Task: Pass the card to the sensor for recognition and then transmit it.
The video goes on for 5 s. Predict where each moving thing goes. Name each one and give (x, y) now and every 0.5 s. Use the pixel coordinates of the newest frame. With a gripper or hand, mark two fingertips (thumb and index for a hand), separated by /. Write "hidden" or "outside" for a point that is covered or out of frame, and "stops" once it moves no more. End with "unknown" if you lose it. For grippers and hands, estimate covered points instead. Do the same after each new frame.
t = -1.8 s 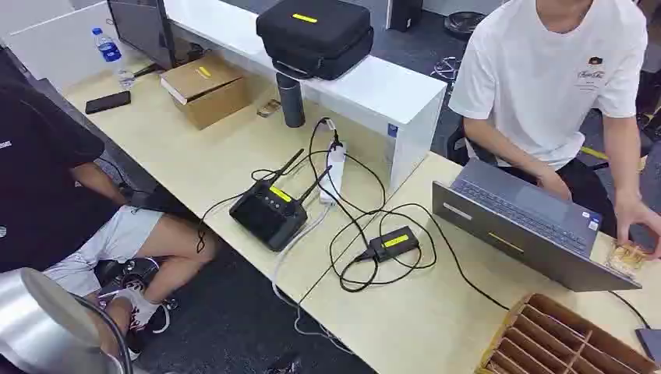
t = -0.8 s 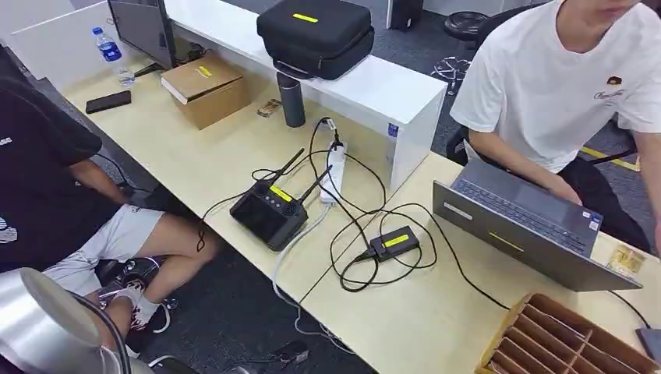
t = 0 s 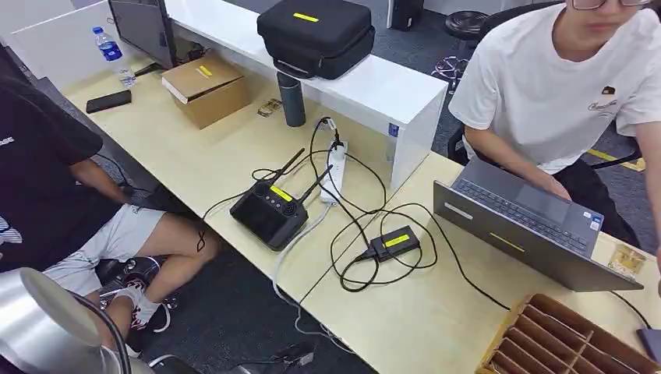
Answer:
white handheld controller: hidden hidden hidden hidden hidden hidden hidden hidden hidden (21, 238) (62, 221)
right hand of person in white: outside outside outside outside (613, 234)/(630, 245) (606, 233)/(619, 247) (604, 232)/(617, 245) (607, 233)/(622, 246) (615, 236)/(631, 246) outside (623, 240)/(637, 249)
hand of person in black: outside outside outside outside outside outside outside outside outside (23, 219)/(49, 242) (63, 201)/(91, 220)

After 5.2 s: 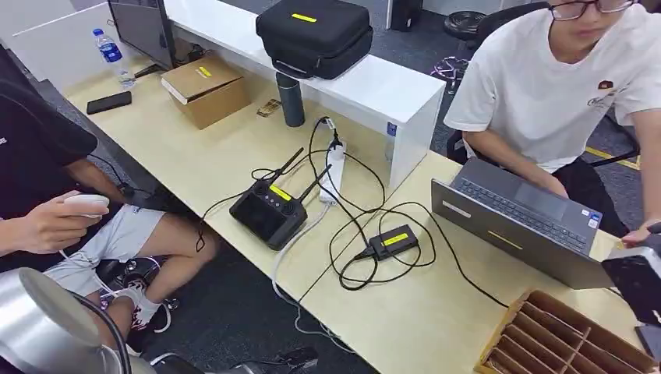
gold patterned card: hidden (643, 231) (627, 255) stops
white handheld controller: (78, 214) (34, 217) hidden hidden hidden hidden hidden hidden hidden hidden hidden
robot gripper: (604, 263)/(642, 249) (590, 260)/(624, 250) (609, 286)/(619, 283) outside outside outside outside outside outside outside outside
right hand of person in white: (623, 240)/(637, 249) (617, 231)/(647, 262) (609, 246)/(647, 263) (610, 251)/(627, 273) (604, 254)/(625, 274) (604, 254)/(630, 278) (589, 176)/(603, 184) (574, 97)/(577, 90) (565, 81)/(568, 70) (558, 80)/(565, 69) (563, 72)/(572, 62)
left hand of person in white: (566, 193)/(564, 205) (567, 193)/(565, 205) (573, 195)/(571, 207) (573, 195)/(571, 207) (575, 196)/(573, 208) (575, 196)/(573, 208) (531, 152)/(523, 159) (486, 108)/(472, 111) (473, 107)/(458, 105) (468, 116)/(453, 111) (491, 109)/(476, 104)
hand of person in black: (78, 193)/(107, 211) (31, 195)/(63, 213) outside outside outside outside outside outside outside outside outside

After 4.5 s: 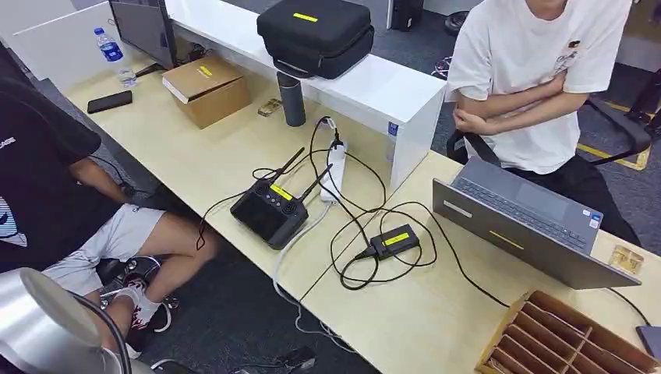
right hand of person in white: (558, 80)/(565, 69) (563, 72)/(572, 62) (569, 64)/(579, 54) (573, 66)/(583, 56) (574, 70)/(581, 61) (573, 74)/(580, 64) (541, 95)/(541, 98) (500, 122)/(492, 139) (486, 130)/(474, 146) (482, 131)/(467, 145) (487, 127)/(472, 141)
left hand of person in white: (468, 116)/(453, 111) (491, 109)/(476, 104) (515, 103)/(499, 97) (519, 109)/(505, 106) (543, 117)/(533, 119) (548, 120)/(537, 123) (561, 132)/(556, 138) (578, 147)/(582, 156) (582, 165)/(586, 176) (583, 180)/(586, 191) (584, 179)/(587, 190)

